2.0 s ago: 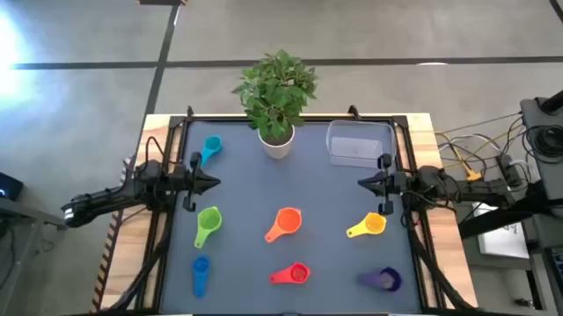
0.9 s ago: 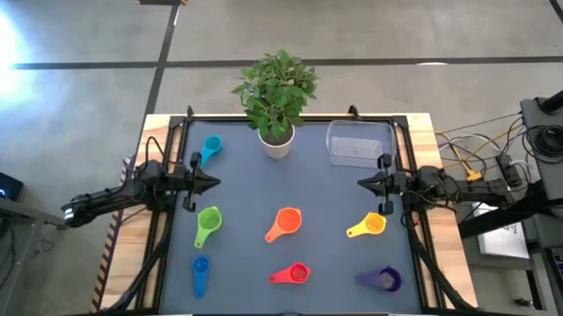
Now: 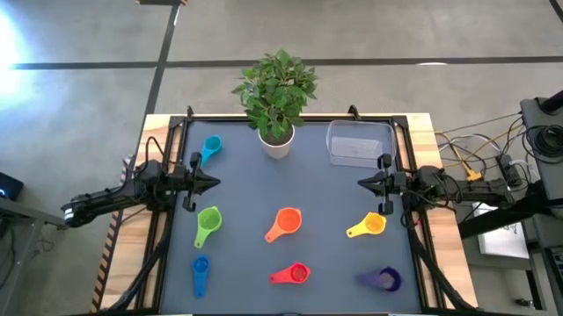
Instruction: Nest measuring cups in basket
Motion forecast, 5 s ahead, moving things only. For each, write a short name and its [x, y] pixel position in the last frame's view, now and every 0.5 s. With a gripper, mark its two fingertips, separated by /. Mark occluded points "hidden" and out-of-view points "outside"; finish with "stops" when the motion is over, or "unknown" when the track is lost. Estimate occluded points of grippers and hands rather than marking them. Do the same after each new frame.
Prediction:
robot's left gripper: [221, 182]/[221, 182] [221, 182]/[221, 182] [221, 182]/[221, 182] [221, 182]/[221, 182] [221, 182]/[221, 182] [221, 182]/[221, 182] [221, 182]/[221, 182] [221, 182]/[221, 182] [218, 179]/[218, 179] [218, 168]/[218, 168] [217, 171]/[217, 171]

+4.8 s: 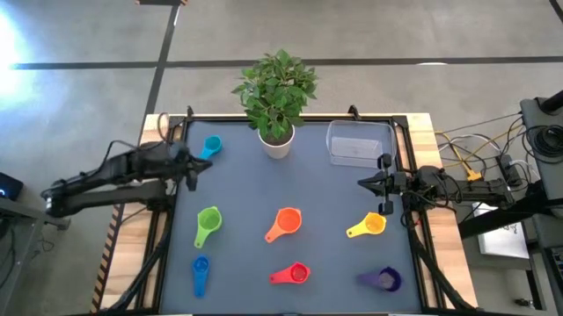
green measuring cup: [208, 225] [208, 225] [208, 225] [208, 225] [211, 224] [228, 221] [268, 217] [285, 221] stops
robot's left gripper: [213, 164]/[213, 164] [212, 185]/[212, 185] [203, 206]/[208, 210] [192, 208]/[202, 214] [199, 212]/[206, 217] [220, 206]/[220, 207] [266, 202]/[266, 202] [285, 209]/[285, 209] [284, 209]/[284, 209] [284, 210]/[286, 214] [278, 196]/[282, 207]

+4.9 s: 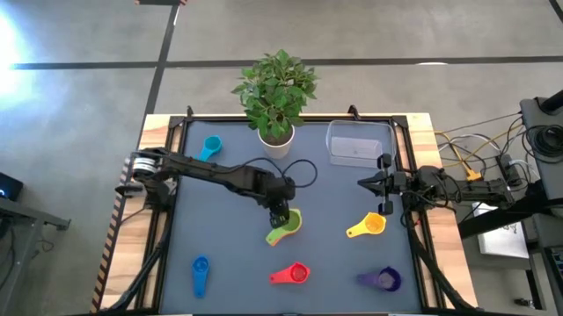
purple measuring cup: [381, 280] [381, 280] [381, 280] [381, 280] [381, 280] [381, 280] [381, 280] [381, 280] [381, 280] [381, 280] [367, 269]
robot's left gripper: [281, 201]/[284, 211] [272, 197]/[274, 207] [258, 190]/[259, 198] [262, 198]/[262, 206] [260, 196]/[259, 204] stops
robot's right gripper: [356, 184]/[356, 184] [356, 184]/[356, 184] [356, 184]/[356, 184] [358, 181]/[358, 181] [367, 175]/[367, 175] [348, 203]/[348, 203] [370, 229]/[370, 229] [383, 257]/[383, 252] [390, 273]/[390, 263] [393, 277]/[393, 267] [390, 268]/[390, 268]

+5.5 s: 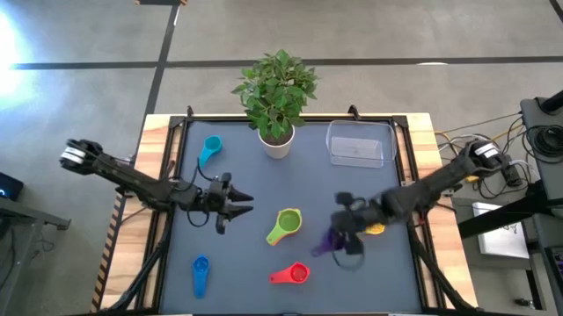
purple measuring cup: [332, 241] [294, 218] [287, 220] [287, 220] [288, 219] stops
yellow measuring cup: [369, 225] [369, 225] [369, 225] [369, 225] [369, 225] [369, 225] [369, 224] [360, 222] [323, 216] [295, 216] [289, 215]
robot's left gripper: [254, 200]/[253, 208] [245, 195]/[244, 203] [235, 188]/[235, 196] [235, 186]/[235, 193] [236, 185]/[237, 193] stops
robot's right gripper: [330, 230]/[330, 230] [293, 204]/[293, 204] [285, 203]/[285, 203] [289, 208]/[287, 203] [318, 209]/[315, 200] [358, 212]/[358, 204] [372, 216]/[373, 209] [375, 214]/[375, 213] [325, 199]/[325, 199] [293, 204]/[293, 204] [292, 196]/[292, 195]

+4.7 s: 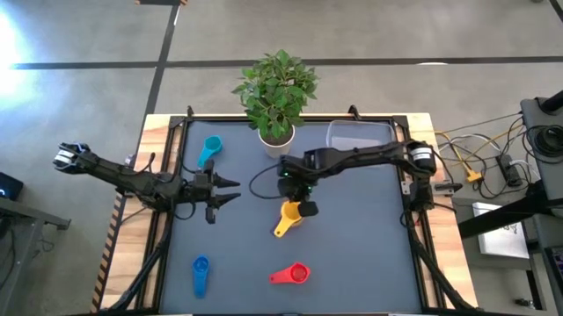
teal measuring cup: [210, 149] [210, 149] [210, 149] [210, 149] hidden [209, 150] [209, 151] [212, 159] [243, 184] [277, 205] [283, 206]
robot's left gripper: [240, 185]/[241, 193] [240, 185]/[241, 193] [237, 177]/[239, 184] [226, 170]/[230, 175] [217, 151]/[223, 155] [213, 146]/[218, 150] [212, 144]/[219, 148] [220, 157]/[220, 157] [255, 186]/[255, 186] [290, 202]/[290, 202] [292, 202]/[293, 206]
robot's right gripper: [290, 201]/[290, 201] [294, 197]/[293, 193] [298, 198]/[297, 191] [306, 188]/[305, 182] [311, 188]/[310, 181] [311, 188]/[310, 181] [312, 189]/[311, 182] [312, 189]/[311, 183] [316, 181]/[316, 174] [330, 178]/[330, 171] [331, 177]/[331, 170]

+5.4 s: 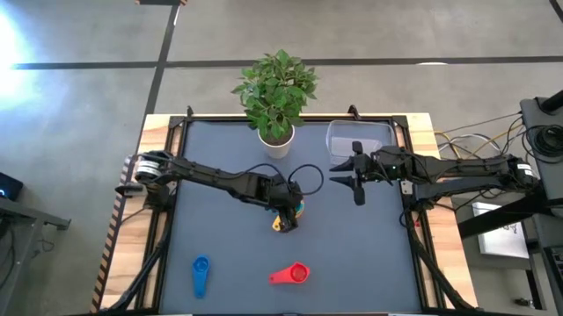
robot's left gripper: [293, 203]/[295, 211] [281, 194]/[284, 202] [266, 184]/[270, 190] [271, 201]/[275, 207] [261, 193]/[266, 199] [271, 204]/[275, 210] [276, 205]/[280, 213] [271, 215]/[273, 224] [267, 220]/[268, 228] stops
robot's right gripper: [331, 177]/[331, 170] [331, 177]/[331, 170] [330, 181]/[330, 174] [328, 182]/[328, 175] [328, 182]/[328, 175] [328, 182]/[328, 175] [326, 189]/[325, 183] [313, 226]/[310, 220] [302, 261]/[299, 254] [302, 272]/[299, 266] [302, 272]/[299, 266]

